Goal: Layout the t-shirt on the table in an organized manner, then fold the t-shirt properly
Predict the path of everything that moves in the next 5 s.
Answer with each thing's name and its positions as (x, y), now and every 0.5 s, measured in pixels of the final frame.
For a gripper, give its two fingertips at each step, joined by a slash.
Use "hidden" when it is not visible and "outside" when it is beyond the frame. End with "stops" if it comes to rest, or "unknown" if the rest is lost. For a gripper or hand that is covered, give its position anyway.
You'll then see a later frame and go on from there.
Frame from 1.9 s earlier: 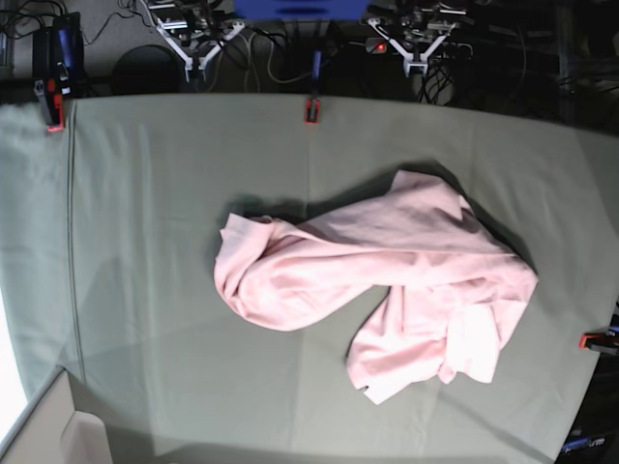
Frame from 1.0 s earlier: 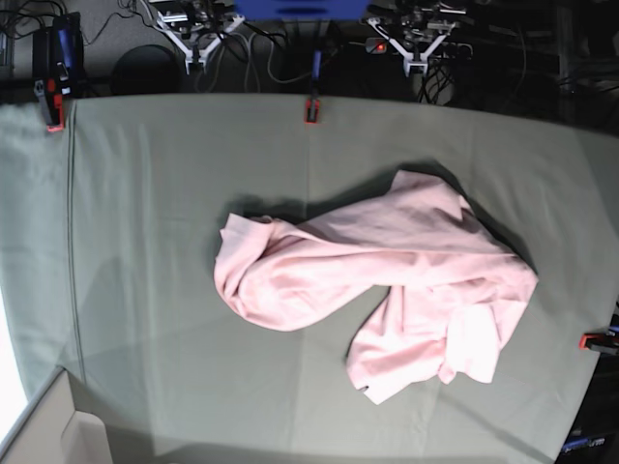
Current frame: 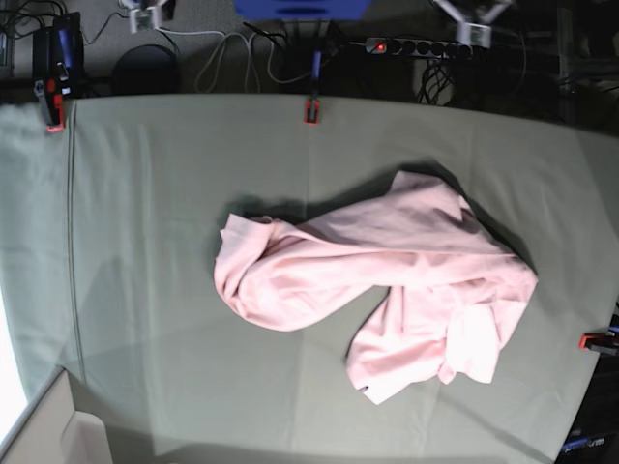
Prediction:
pink t-shirt: (392, 278) (392, 278) (392, 278) (391, 279) (391, 279) (372, 289) (337, 291) (323, 289) (322, 288) stops
robot's left gripper: (445, 27)/(445, 27) (493, 140)/(488, 139) (547, 184)/(505, 193) (564, 185)/(524, 196) (575, 185)/(537, 198) (576, 186)/(537, 198) (586, 206)/(549, 221) (544, 249)/(511, 266) (495, 256)/(461, 269) (473, 242)/(465, 245) (476, 238)/(476, 238)
robot's right gripper: (167, 14)/(166, 14) (139, 118)/(138, 118) (188, 190)/(158, 191) (271, 221)/(231, 227) (244, 230)/(228, 232) (141, 308)/(137, 308) (49, 326)/(46, 324) (43, 275)/(41, 274) (45, 270)/(42, 269) stops

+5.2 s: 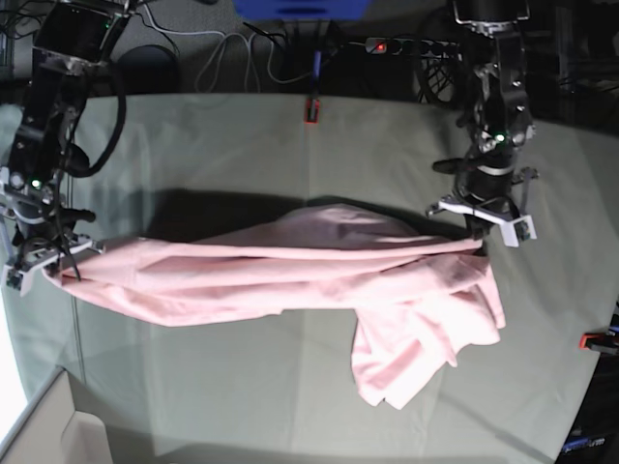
pink t-shirt: (318, 285) (317, 284) (317, 284) (316, 283) (325, 271) (340, 249) (356, 250) (336, 315) (308, 406) (294, 446) (272, 425)
robot's left gripper: (475, 235)/(475, 235) (481, 228)/(442, 250) (482, 221)/(448, 246) (483, 231)/(450, 256) (463, 245)/(462, 246) (549, 187)/(548, 188) (581, 154)/(580, 155) (559, 377)/(558, 379) outside outside outside
robot's right gripper: (51, 260)/(48, 259) (58, 256)/(55, 255) (57, 255)/(55, 254) (58, 251)/(56, 250) (57, 251)/(55, 250) (59, 240)/(56, 239) (69, 239)/(67, 238) (43, 337)/(41, 336) outside outside outside

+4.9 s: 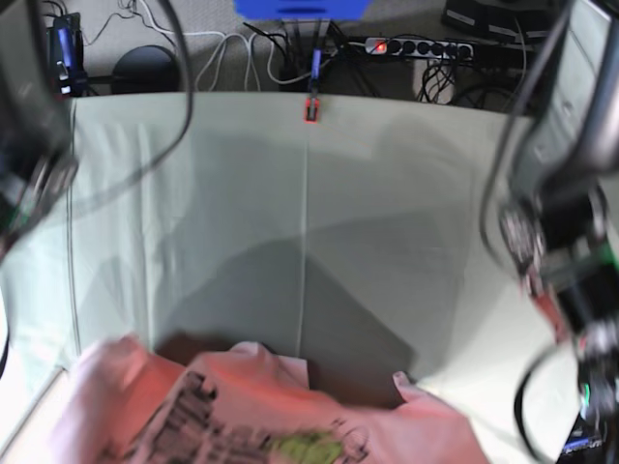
pink t-shirt: (271, 444) (296, 351) (322, 292) (313, 274) (304, 257) stops
robot's left gripper: outside (560, 353)/(559, 354) (560, 215)/(560, 216) (558, 180)/(557, 181) (544, 167)/(543, 168) (572, 162)/(558, 192) (553, 321)/(524, 349) (511, 315)/(475, 329) (490, 319)/(479, 322) (484, 319)/(484, 319) (522, 298)/(521, 298)
robot's right gripper: outside (28, 311)/(25, 310) (94, 197)/(91, 197) (66, 148)/(64, 148) (92, 114)/(68, 115) (86, 143)/(61, 143) (81, 162)/(56, 162) (79, 162)/(54, 162) (69, 207)/(45, 205) (122, 294)/(101, 293) (155, 310)/(136, 307)

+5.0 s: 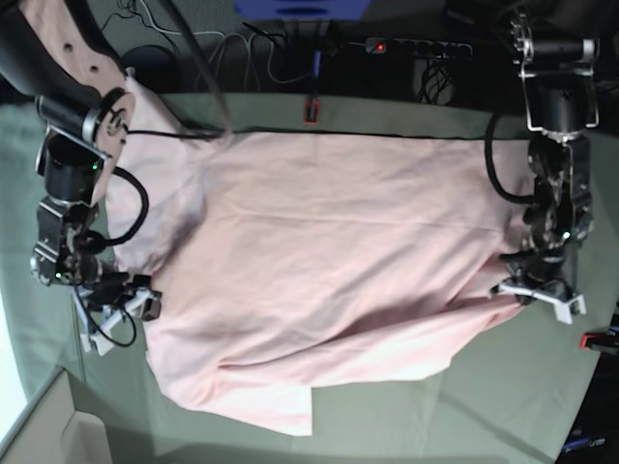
pink t-shirt: (306, 253) (295, 248) (285, 244) (275, 239) (272, 240) (270, 241) (271, 241) (287, 246) (307, 253) stops
robot's left gripper: (522, 298)/(521, 298) (511, 278)/(510, 278) (385, 245)/(384, 245) (343, 193)/(326, 189) (422, 250)/(398, 256) (415, 250)/(394, 259) (403, 245)/(402, 246) (448, 312)/(446, 313) (490, 423)/(488, 424) (491, 428)/(480, 431) (521, 387)/(491, 396)
robot's right gripper: (155, 310)/(136, 307) (145, 270)/(143, 270) (128, 255)/(125, 255) (127, 253)/(124, 253) (130, 252)/(127, 252) (135, 242)/(133, 242) (135, 244)/(132, 245) (135, 245)/(133, 245) (135, 245)/(133, 246) (136, 242)/(134, 242) (134, 248)/(132, 249)

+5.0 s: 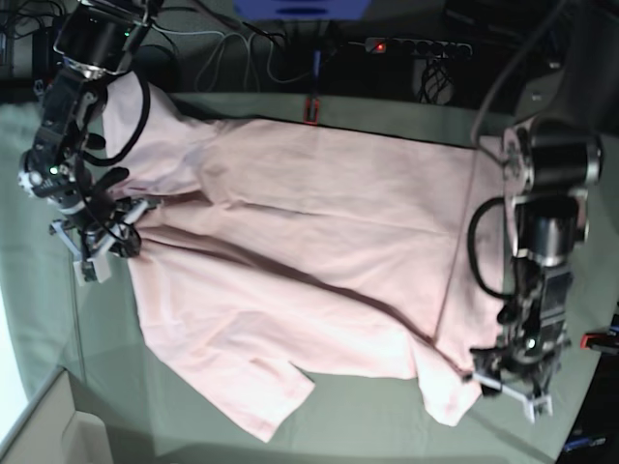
pink t-shirt: (307, 255) (305, 255) (304, 255) (304, 255) (304, 255) (304, 255) (304, 255) (304, 255) (307, 255) (315, 254) (320, 248)
robot's left gripper: (521, 387)/(491, 396) (508, 230)/(481, 243) (512, 174)/(487, 188) (484, 158)/(457, 168) (481, 136)/(463, 143) (510, 131)/(490, 140) (504, 150)/(484, 159) (499, 156)/(490, 160) (505, 172)/(504, 173) (560, 160)/(559, 160) (567, 141)/(566, 142)
robot's right gripper: (134, 248)/(132, 249) (125, 258)/(118, 259) (118, 253)/(87, 257) (123, 219)/(91, 224) (124, 211)/(92, 217) (124, 210)/(92, 216) (126, 205)/(94, 212) (125, 205)/(93, 211) (125, 205)/(93, 211) (125, 202)/(93, 208) (122, 167)/(94, 168)

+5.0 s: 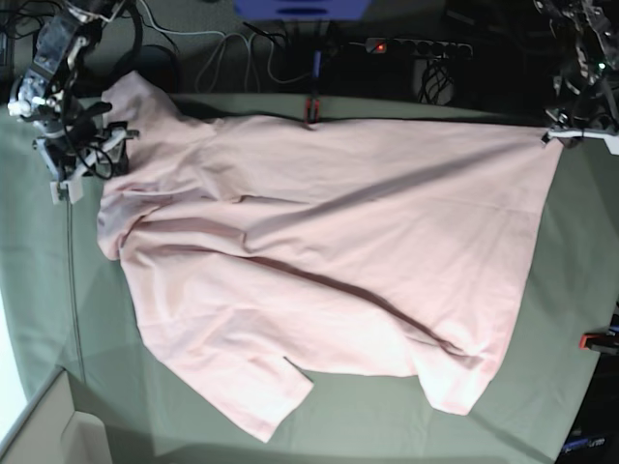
pink t-shirt: (320, 248) (320, 248) (320, 246) (319, 243) (319, 240) (322, 238) (324, 236) (326, 235) stops
robot's left gripper: (567, 141)/(566, 142) (566, 143)/(565, 144) (574, 160)/(573, 161) (580, 153)/(579, 153) (568, 131)/(568, 132) (596, 128)/(594, 131) (603, 124)/(601, 128) (614, 124)/(612, 127) outside outside outside
robot's right gripper: (122, 167)/(94, 168) (128, 172)/(102, 172) (95, 157)/(93, 157) (18, 125)/(17, 124) (48, 148)/(47, 148) (103, 276)/(74, 280) (152, 315)/(128, 314) (158, 311)/(157, 311) (225, 302)/(219, 305) (194, 325)/(164, 337) (183, 312)/(155, 318)

